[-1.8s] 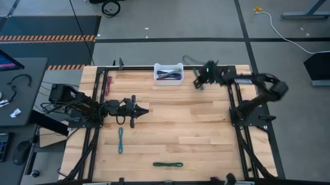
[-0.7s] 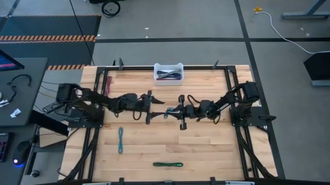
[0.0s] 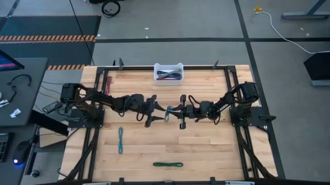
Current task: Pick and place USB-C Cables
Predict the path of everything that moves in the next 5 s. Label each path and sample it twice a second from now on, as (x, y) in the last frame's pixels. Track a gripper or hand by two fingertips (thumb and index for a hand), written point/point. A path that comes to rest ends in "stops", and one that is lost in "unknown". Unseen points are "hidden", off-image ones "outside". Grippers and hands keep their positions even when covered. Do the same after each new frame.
teal coiled cable: (168, 113) (167, 110) (165, 100) (164, 83) (169, 71) (169, 74) stops
robot's left gripper: (166, 111)/(165, 119) (169, 107)/(167, 116) (169, 109)/(169, 110) (160, 83)/(161, 84) (168, 70)/(168, 71) (168, 74)/(168, 75) (165, 65)/(165, 71) (155, 73)/(156, 76) (129, 95)/(130, 96) (110, 89)/(117, 90) (105, 93)/(111, 95)
robot's right gripper: (167, 110)/(167, 110) (166, 109)/(166, 108) (166, 109)/(167, 106) (187, 109)/(187, 105) (183, 113)/(184, 109) (182, 114)/(183, 110) (183, 114)/(183, 110) (186, 113)/(187, 109) (186, 113)/(187, 108) (186, 109)/(187, 104) (186, 103)/(188, 99)

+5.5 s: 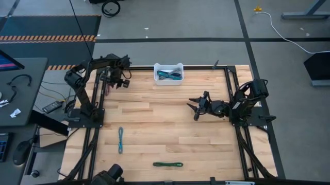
robot's left gripper: (113, 88)/(116, 89) (107, 85)/(112, 88) (106, 86)/(110, 88) (106, 88)/(110, 91) (107, 88)/(110, 90) (116, 87)/(119, 88) (111, 84)/(114, 85) (109, 84)/(112, 85) (111, 78)/(114, 79) (107, 77)/(112, 79) (108, 78)/(109, 78)

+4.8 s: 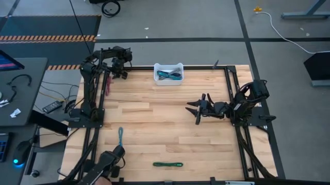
pink coiled cable: (108, 86) (107, 86) (123, 80) (156, 74) (170, 73) (170, 75) stops
light blue coiled cable: (121, 140) (121, 140) (121, 140) (121, 140) (121, 140) (121, 140) (121, 140) (121, 140) (121, 140) (121, 139) (125, 133)
hand on the left: (110, 181)/(102, 177) (108, 181)/(100, 176) outside (161, 184)/(163, 180) outside outside outside outside outside outside outside
robot's left gripper: (108, 77)/(111, 79) (108, 79)/(108, 79) (129, 73)/(129, 73) (167, 64)/(167, 64) (175, 76)/(175, 77) (174, 65)/(174, 72) (159, 71)/(161, 77) (136, 89)/(140, 92) (113, 120)/(120, 122) (116, 135)/(126, 135) (123, 134)/(124, 134)
robot's right gripper: (185, 108)/(186, 103) (185, 110)/(186, 106) (185, 107)/(186, 103) (185, 104)/(187, 100) stops

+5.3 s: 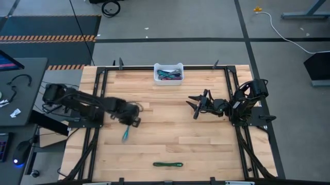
light blue coiled cable: (127, 129) (152, 86) (168, 74) stops
hand on the left: outside outside (156, 184)/(159, 181) (157, 181)/(161, 175) outside outside outside outside outside outside outside
robot's left gripper: (130, 124)/(131, 124) (156, 83)/(157, 83) (173, 70)/(173, 70) (171, 75)/(171, 75) (171, 71)/(172, 77) (163, 73)/(164, 78) (153, 89)/(154, 94) (149, 107)/(150, 112) (148, 117)/(148, 122) stops
robot's right gripper: (186, 101)/(188, 97) (191, 99)/(193, 95) (190, 95)/(192, 92) (191, 94)/(193, 91) (190, 94)/(193, 91) (189, 99)/(191, 95) (180, 119)/(181, 115) (184, 158)/(182, 153) (171, 175)/(169, 166) (166, 171)/(166, 164) (166, 166)/(165, 159)

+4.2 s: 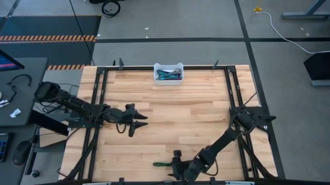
dark green coiled cable: (168, 164) (168, 163) (167, 162) (173, 127) (174, 73) (170, 73) stops
robot's left gripper: (148, 118)/(148, 123) (148, 118)/(148, 123) (148, 118)/(148, 123) (146, 122)/(146, 127) (147, 109)/(147, 115) (142, 81)/(145, 86) (142, 78)/(144, 83) (142, 79)/(145, 84) (140, 83)/(142, 88) (128, 92)/(128, 98) (128, 96)/(128, 102)
robot's right gripper: (168, 175)/(167, 167) (164, 171)/(164, 164) (167, 165)/(166, 161) (174, 129)/(174, 129) (170, 75)/(170, 75) (168, 70)/(168, 69) (168, 76)/(168, 74) (171, 69)/(171, 64) (182, 77)/(181, 74) (200, 92)/(199, 89) (207, 101)/(206, 98)

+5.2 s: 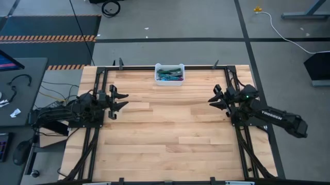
robot's left gripper: (128, 96)/(129, 101) (129, 96)/(129, 101) (130, 96)/(131, 101) (132, 103)/(132, 108) (128, 111)/(128, 111) (129, 106)/(129, 106) (129, 101)/(129, 101) stops
robot's right gripper: (210, 103)/(208, 101) (208, 102)/(208, 102) (204, 107)/(204, 107) stops

